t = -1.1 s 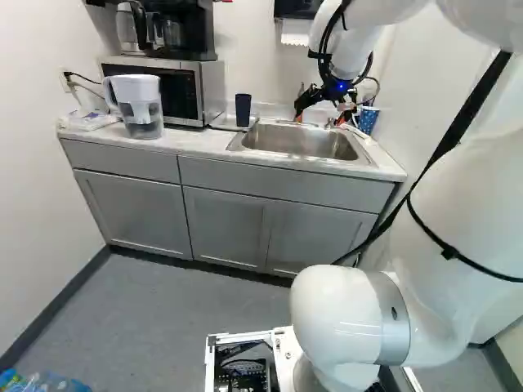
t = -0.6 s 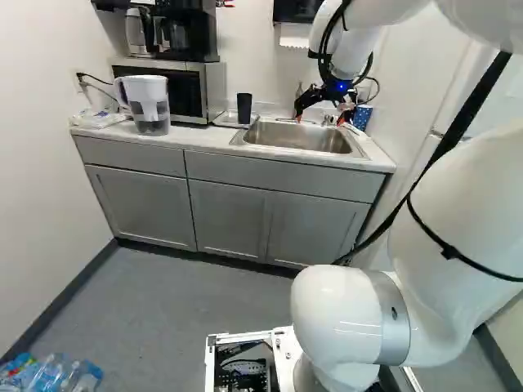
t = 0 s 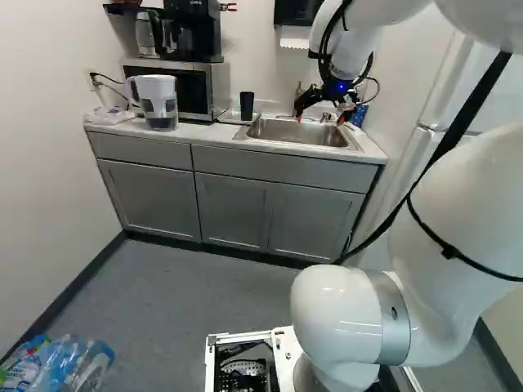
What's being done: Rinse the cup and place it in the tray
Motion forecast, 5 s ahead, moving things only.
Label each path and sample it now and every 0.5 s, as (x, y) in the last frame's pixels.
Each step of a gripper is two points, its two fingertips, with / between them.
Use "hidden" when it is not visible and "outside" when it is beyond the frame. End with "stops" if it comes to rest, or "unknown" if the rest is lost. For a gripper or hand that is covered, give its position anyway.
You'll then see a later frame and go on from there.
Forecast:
black gripper with red fingertips: (298, 122)/(337, 125) (298, 122)/(337, 125) (298, 122)/(337, 125) (298, 123)/(337, 126) (295, 128)/(335, 131) (292, 134)/(332, 137) (287, 141)/(328, 144) (280, 150)/(321, 154) (274, 161)/(314, 165) (270, 170)/(309, 175) (268, 174)/(307, 178)

